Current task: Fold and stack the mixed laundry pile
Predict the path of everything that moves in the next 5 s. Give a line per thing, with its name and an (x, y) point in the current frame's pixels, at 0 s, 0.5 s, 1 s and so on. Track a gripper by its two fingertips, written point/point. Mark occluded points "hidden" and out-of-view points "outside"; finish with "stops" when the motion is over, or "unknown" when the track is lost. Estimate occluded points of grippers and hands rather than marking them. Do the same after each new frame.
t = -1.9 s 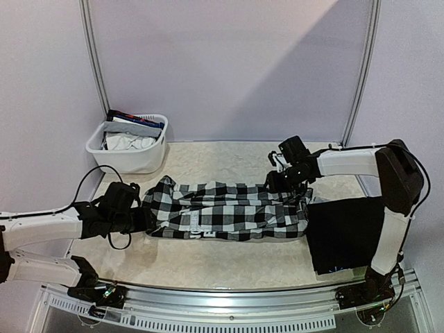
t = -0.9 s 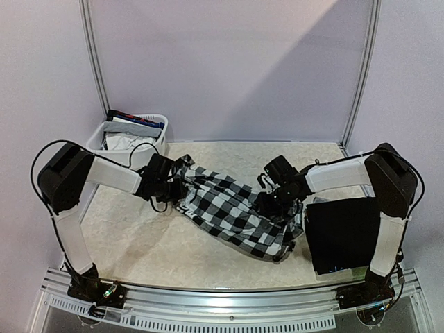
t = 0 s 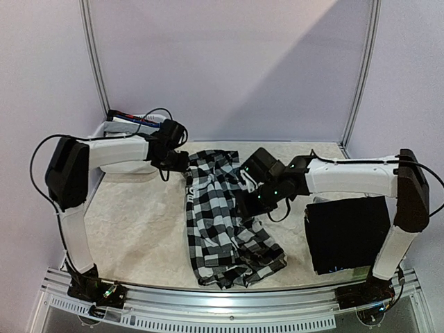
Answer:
black and white checkered shirt: (226, 222) (226, 222) (227, 222) (231, 215) (237, 209) (239, 207) (239, 207) (236, 208) stops
robot's left gripper: (176, 165)/(186, 166) (162, 176)/(174, 179) (152, 189)/(164, 190) (161, 193)/(172, 195) (180, 202)/(193, 206) (188, 226)/(202, 231) (194, 242)/(208, 247) (201, 247)/(201, 247) stops
robot's right gripper: (235, 213)/(249, 210) (213, 164)/(223, 162) (206, 182)/(212, 183) (229, 171)/(234, 175) (242, 157)/(246, 162) (236, 155)/(245, 161) (255, 173)/(271, 176) (276, 198)/(294, 200) (286, 224)/(304, 225) (283, 244)/(297, 246) (273, 250)/(282, 251)

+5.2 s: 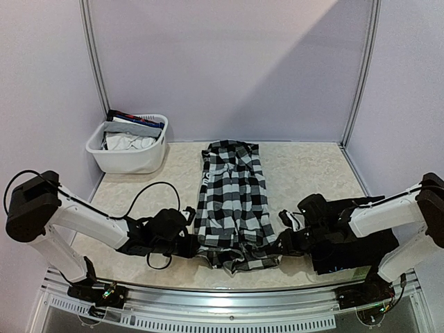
black and white checkered shirt: (235, 209) (237, 210) (236, 208) (235, 207) (235, 204) (235, 196) (233, 183) (232, 179) stops
robot's left gripper: (199, 246)/(199, 246) (202, 251)/(202, 251) (199, 246)/(199, 246) (200, 235)/(200, 235) (200, 228)/(200, 228) (201, 213)/(201, 213) (198, 190)/(198, 190) (200, 181)/(200, 181) (199, 182)/(201, 182) (181, 179)/(200, 178) (186, 195)/(204, 197)
robot's right gripper: (269, 252)/(276, 253) (275, 255)/(275, 255) (279, 240)/(280, 240) (277, 229)/(278, 229) (278, 219)/(279, 219) (274, 202)/(275, 202) (271, 177)/(272, 177) (266, 165)/(266, 165) (262, 167)/(265, 168) (256, 154)/(275, 156) (244, 172)/(253, 172)

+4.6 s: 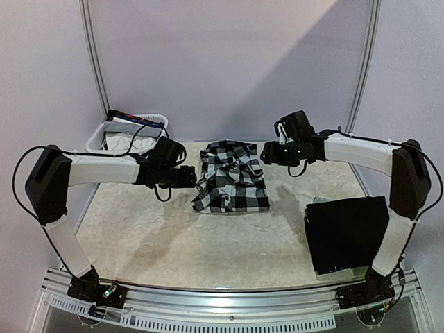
robot's left gripper: (178, 181)/(196, 180) (188, 195)/(206, 197) (201, 197)/(201, 197) (205, 186)/(205, 186) (218, 166)/(218, 166) (225, 156)/(225, 156) (218, 168)/(222, 165) (193, 155)/(213, 146) (181, 172)/(200, 171) (189, 182)/(205, 183) (195, 185)/(210, 187)
robot's right gripper: (261, 157)/(278, 159) (236, 178)/(244, 178) (224, 178)/(229, 177) (225, 184)/(230, 184) (226, 181)/(234, 181) (239, 163)/(252, 162) (252, 179)/(267, 178) (252, 175)/(265, 173) (241, 170)/(248, 170) (221, 179)/(225, 178) (227, 184)/(230, 185)

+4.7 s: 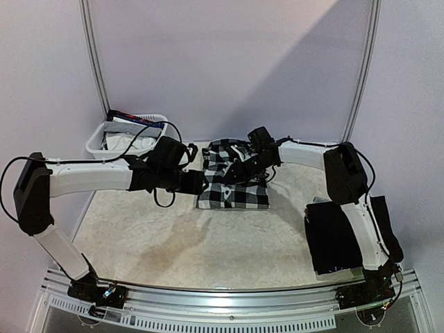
black and white checkered shirt: (233, 176) (234, 176) (234, 176) (234, 176) (234, 176) (234, 176) (234, 176) (234, 176) (234, 177) (234, 178) (228, 195)
robot's left gripper: (193, 184)/(208, 185) (199, 189)/(214, 193) (194, 190)/(211, 196) (187, 195)/(205, 200) (185, 194)/(203, 200) (201, 179)/(218, 197) (223, 194)/(228, 218) (228, 191)/(230, 213) (233, 195)/(234, 208) (233, 206)/(233, 207) (228, 228)/(228, 230)
robot's right gripper: (224, 181)/(227, 181) (227, 184)/(230, 185) (231, 173)/(238, 172) (238, 190)/(241, 189) (240, 209)/(242, 208) (251, 192)/(257, 192) (282, 183)/(295, 184) (289, 178)/(304, 180) (291, 179)/(306, 181) (290, 178)/(304, 180) (283, 182)/(294, 182)

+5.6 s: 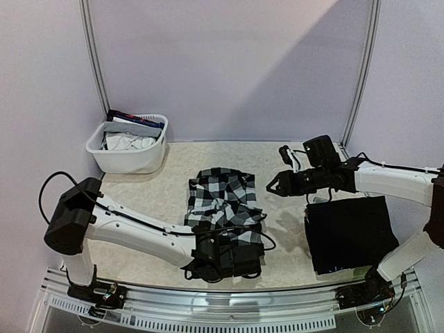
black and white checkered shirt: (224, 215) (227, 222) (230, 221) (230, 221) (229, 222) (227, 223) (227, 224) (229, 223) (234, 221) (237, 217) (240, 209)
robot's left gripper: (221, 246)/(221, 248) (221, 243)/(221, 245) (227, 225)/(227, 227) (220, 239)/(220, 241) (218, 248)/(219, 250) (218, 250)/(218, 252) (217, 250)/(217, 252) (221, 242)/(221, 244) (229, 223)/(229, 225) (236, 206)/(236, 208) (239, 194)/(239, 195)
robot's right gripper: (267, 189)/(276, 189) (238, 214)/(244, 213) (235, 223)/(241, 221) (258, 193)/(273, 189) (260, 228)/(270, 224) (250, 236)/(258, 233) (233, 221)/(240, 219) (240, 201)/(251, 198) (234, 213)/(239, 210) (236, 222)/(241, 219) (257, 190)/(269, 189)

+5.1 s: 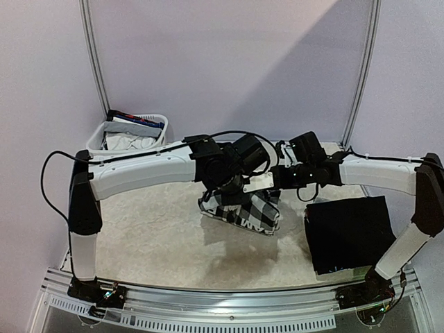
black and white checkered shirt: (241, 207) (241, 205) (234, 215) (237, 219) (241, 217) (244, 215) (245, 213) (245, 208) (245, 208) (244, 207) (241, 206)
robot's left gripper: (240, 190)/(240, 191) (238, 191)/(238, 192) (233, 199)/(233, 201) (237, 200)/(237, 202) (244, 196)/(244, 198) (248, 190)/(248, 192) (249, 193)/(249, 194) (233, 161)/(241, 181) (213, 147)/(228, 159) (216, 192)/(229, 200) (196, 212)/(210, 218)
robot's right gripper: (265, 181)/(278, 180) (251, 187)/(256, 186) (237, 223)/(240, 222) (245, 219)/(250, 218) (264, 207)/(272, 206) (293, 183)/(303, 184) (300, 183)/(310, 184) (295, 178)/(304, 179) (264, 191)/(271, 192) (259, 206)/(266, 207) (252, 193)/(258, 193)

